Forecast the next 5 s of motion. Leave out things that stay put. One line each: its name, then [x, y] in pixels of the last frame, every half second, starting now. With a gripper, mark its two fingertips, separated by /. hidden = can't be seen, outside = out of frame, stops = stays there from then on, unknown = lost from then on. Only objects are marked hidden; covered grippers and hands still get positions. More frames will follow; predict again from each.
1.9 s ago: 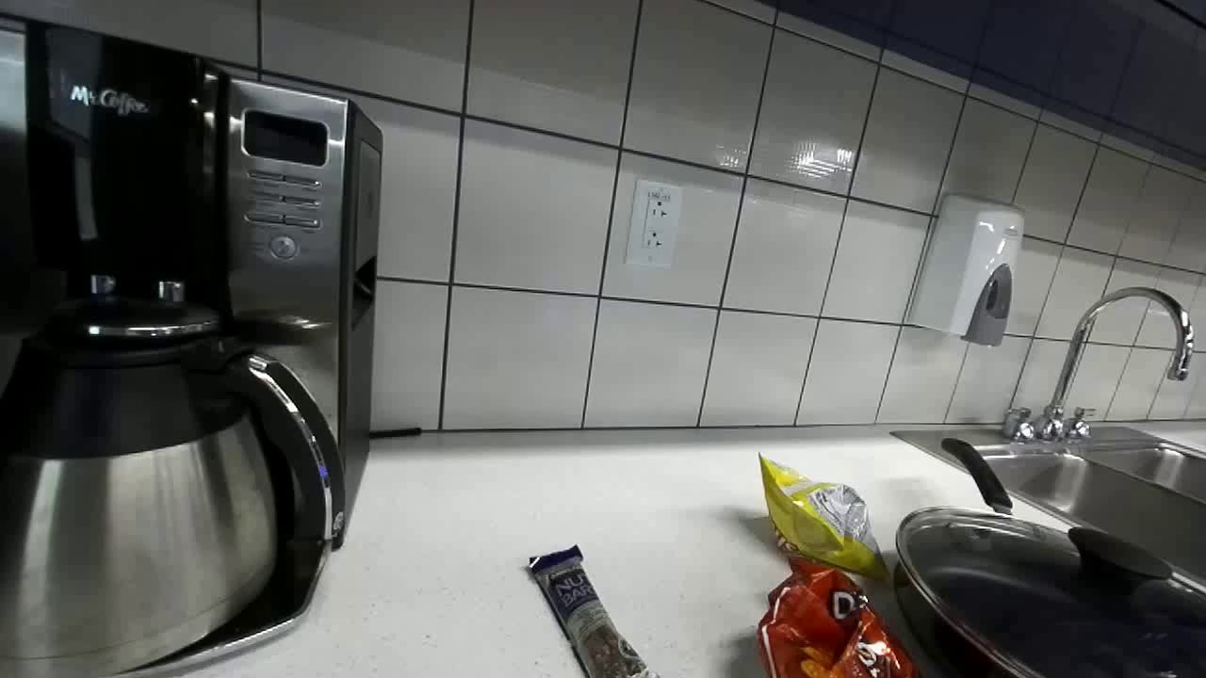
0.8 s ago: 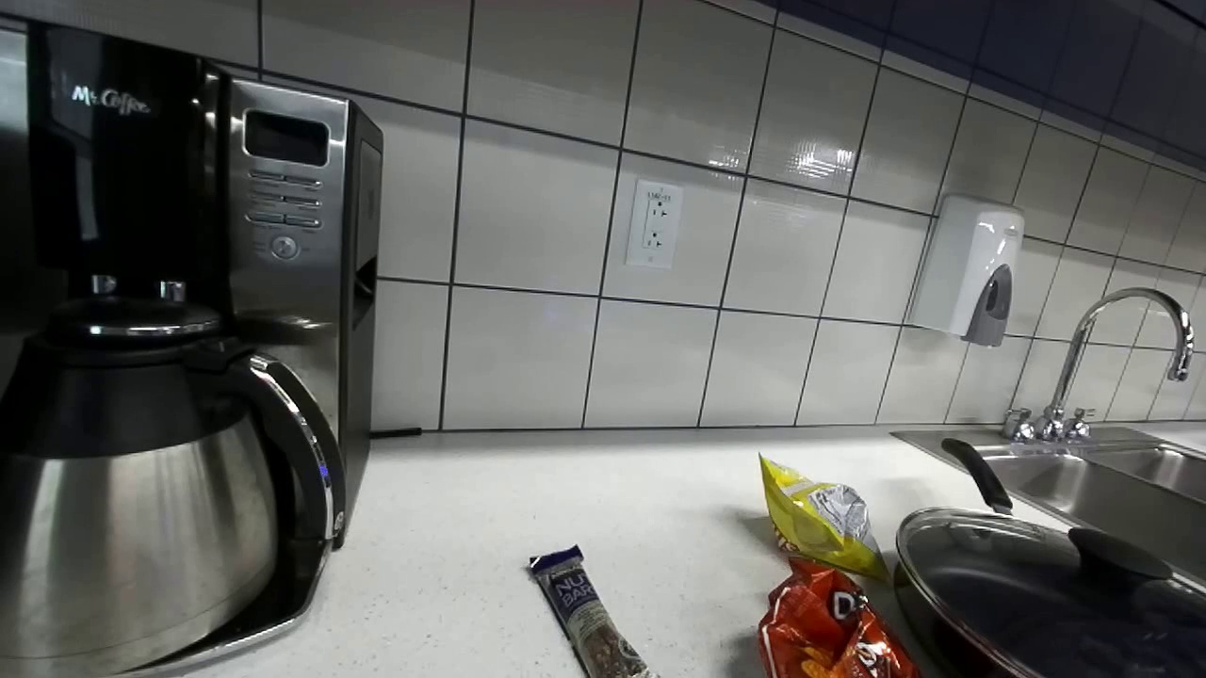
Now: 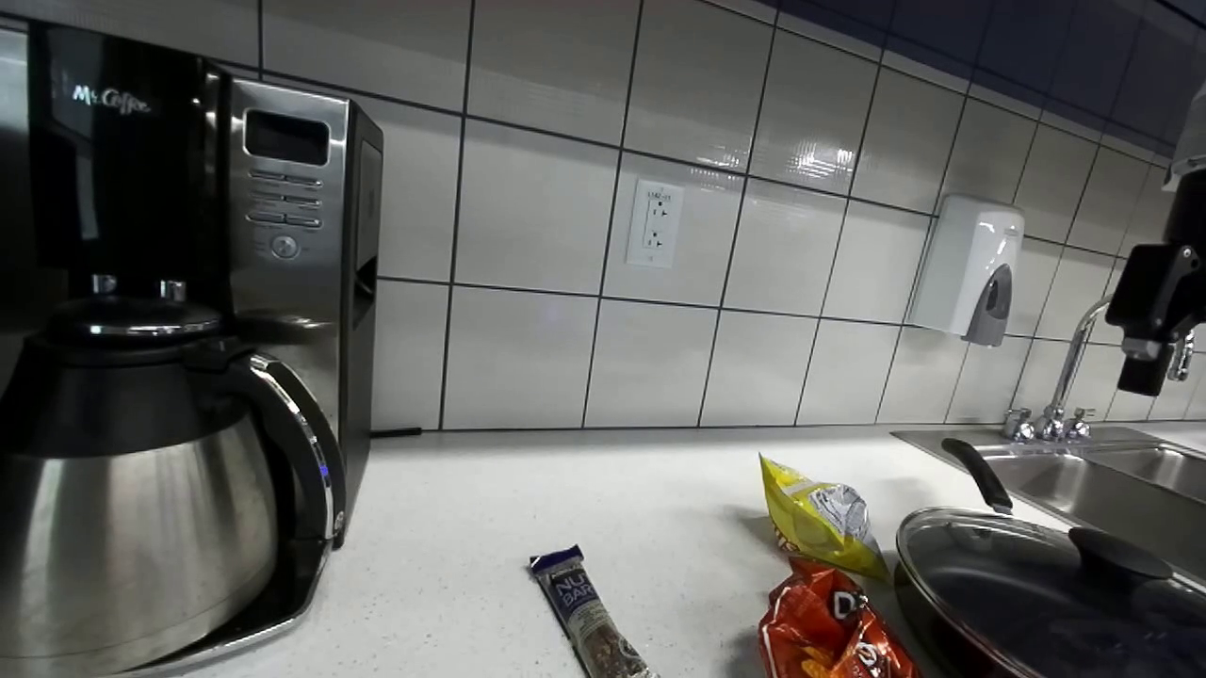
glass pan lid with black knob: [1089, 599] [1089, 599] [1089, 599] [1089, 599] [1089, 599] [1089, 599] [1089, 599] [1087, 597] [1089, 594] [1094, 569] [1095, 546]
gripper: outside/[1143, 395] [1197, 445]/[1114, 438] [1183, 477]/[1097, 475] [1168, 506]/[1082, 507] [1144, 536]/[1063, 543] [1136, 554]/[1057, 565] [1130, 560]/[1063, 570] [1125, 564]/[1072, 573] [1125, 551]/[1072, 558] [1124, 519]/[1071, 523] [1128, 497]/[1074, 499]

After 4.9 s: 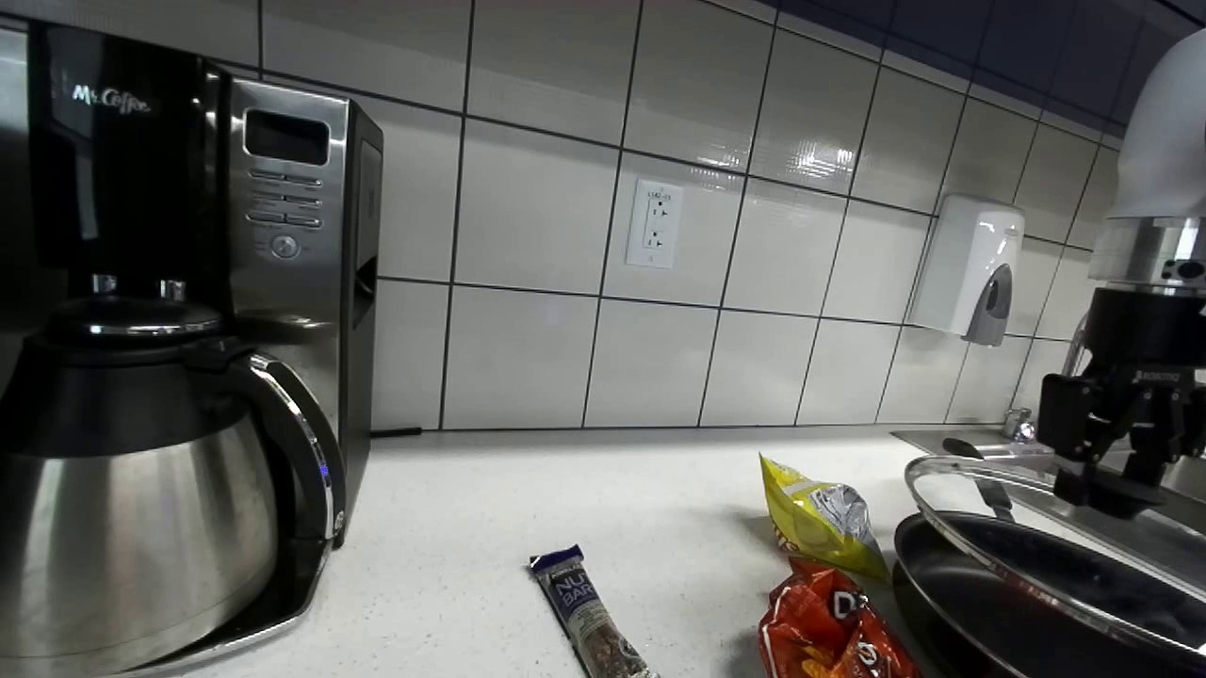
glass pan lid with black knob: [1093, 548] [1112, 536] [1144, 528] [1185, 528] [1204, 529] [1204, 528] [1204, 532] [1204, 544] [1204, 551] [1204, 557] [1198, 565]
gripper: [1126, 499]/[1072, 501] [1155, 492]/[1097, 492] outside/[1147, 490] outside outside outside outside outside outside outside outside

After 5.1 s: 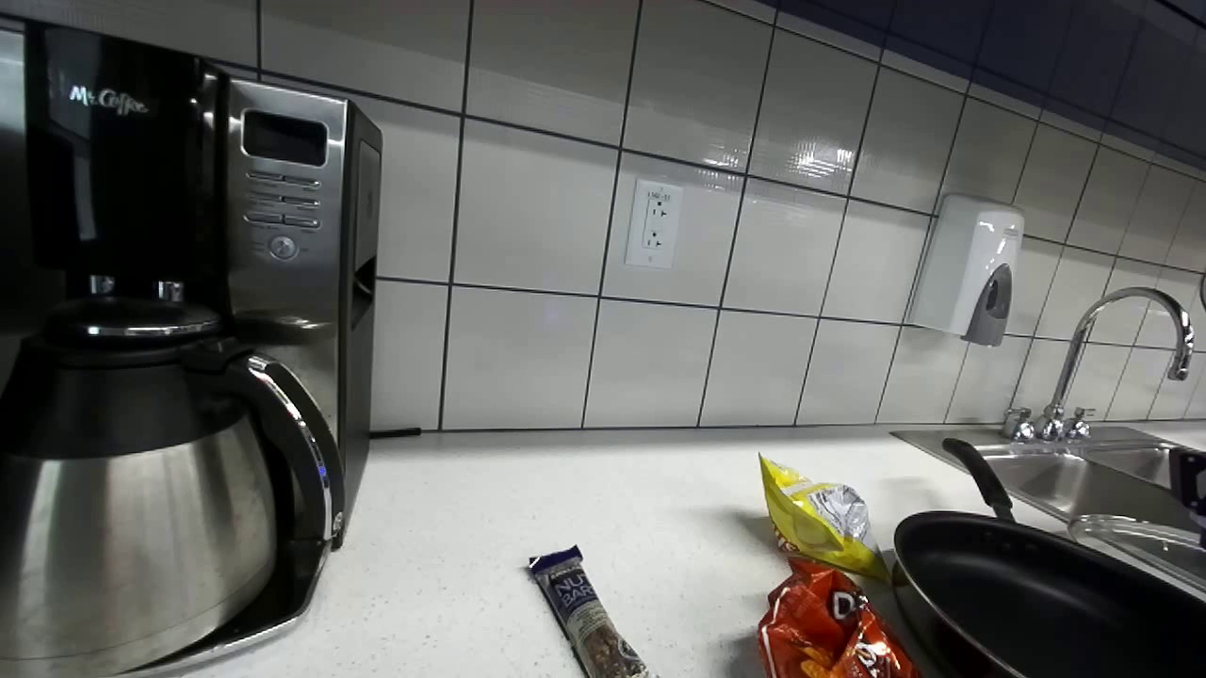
gripper: outside outside outside outside/[1185, 538] outside/[1163, 491] outside/[1117, 453] [1140, 446]/[1048, 434] [1074, 440]/[988, 430] [1037, 440]/[954, 432] stops

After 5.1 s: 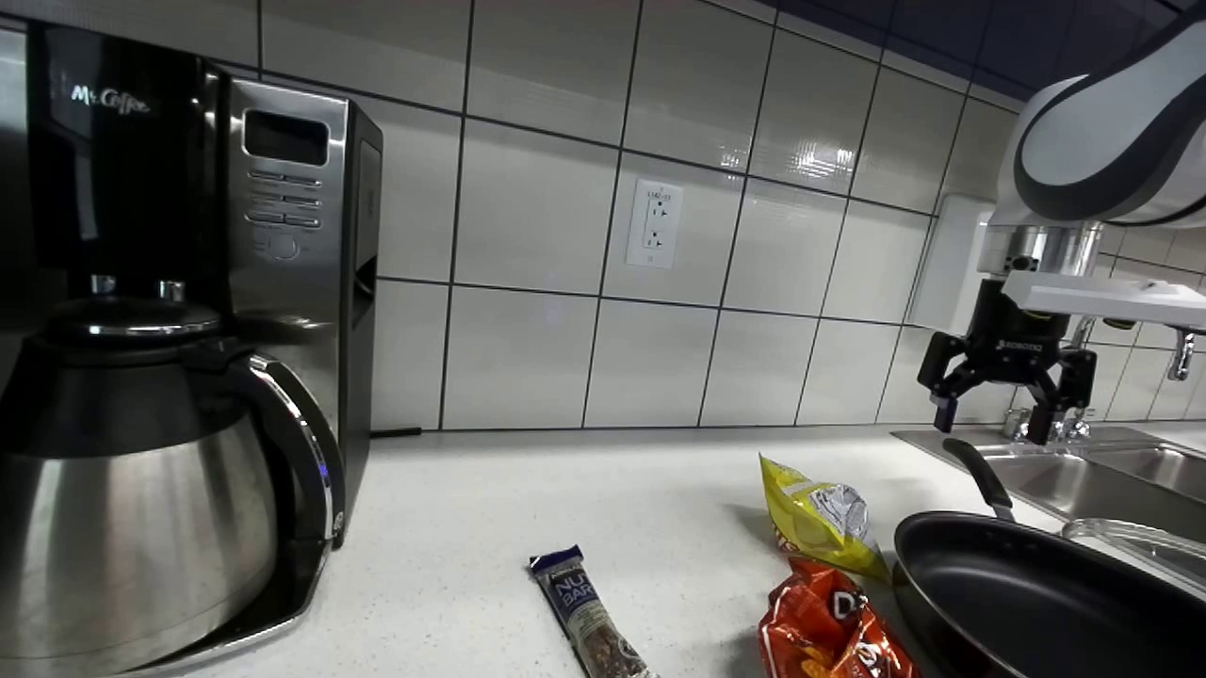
yellow chip bag: [820, 520] [820, 520] [820, 520] [820, 520] [820, 520] [820, 520] [820, 520] [820, 520] [815, 502] [810, 479] [814, 454]
gripper: [1030, 441]/[947, 433] [978, 440]/[896, 430] [936, 443]/[852, 424] [907, 465]/[823, 438] [889, 486]/[806, 453] [878, 497]/[796, 461] [874, 503]/[794, 465] [846, 504]/[804, 484] [823, 494]/[822, 494] [814, 466]/[813, 465] [821, 428]/[820, 428]

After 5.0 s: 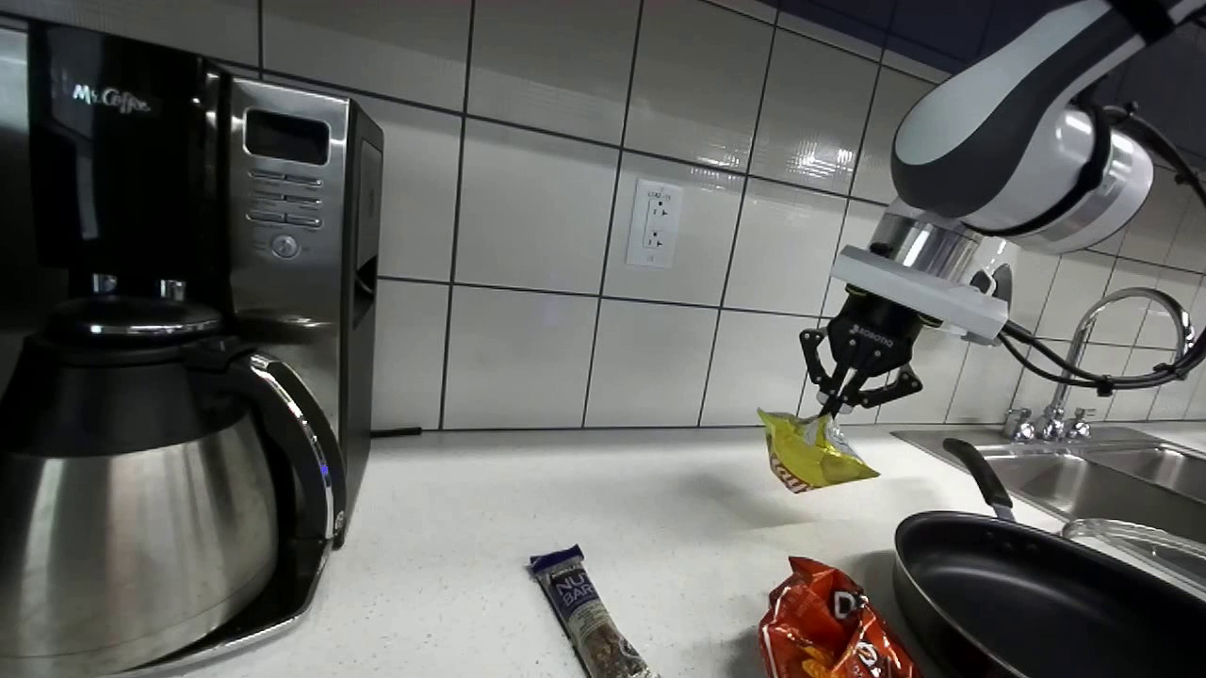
yellow chip bag: [814, 454] [862, 461] [924, 486] [984, 526] [1009, 559] [1035, 593] [1055, 603] [1070, 610] stops
gripper: [821, 428]/[820, 428] [865, 428]/[864, 428] [924, 448]/[923, 448] [984, 490]/[983, 490] [1023, 533]/[1022, 533] [1049, 576]/[1048, 575] [1065, 581]/[1064, 580] [1086, 589]/[1085, 589] [1101, 588]/[1068, 578] [1115, 549]/[1016, 523] [1089, 502]/[974, 476]

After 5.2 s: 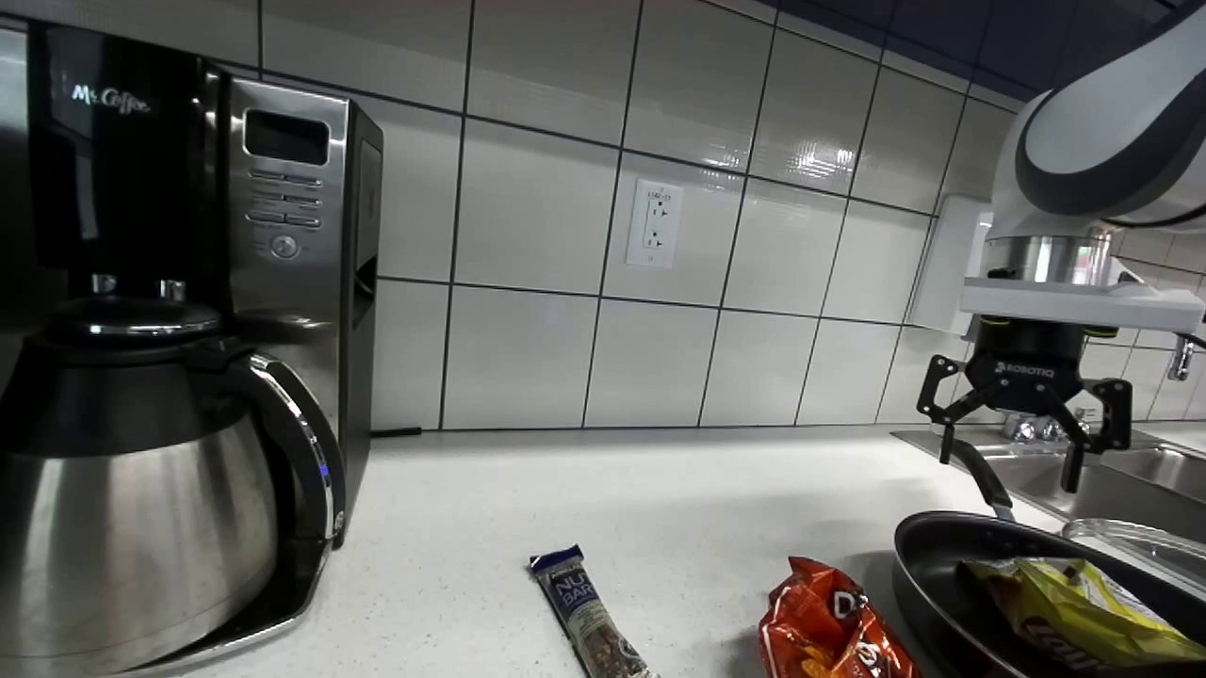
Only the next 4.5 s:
gripper: [1062, 489]/[949, 465] [1003, 461]/[893, 442] [961, 445]/[852, 429] [925, 451]/[818, 436] [914, 451]/[808, 436] [908, 454]/[802, 439] [884, 485]/[768, 468] [899, 540]/[775, 514] [897, 580]/[771, 536] [938, 644]/[801, 577]

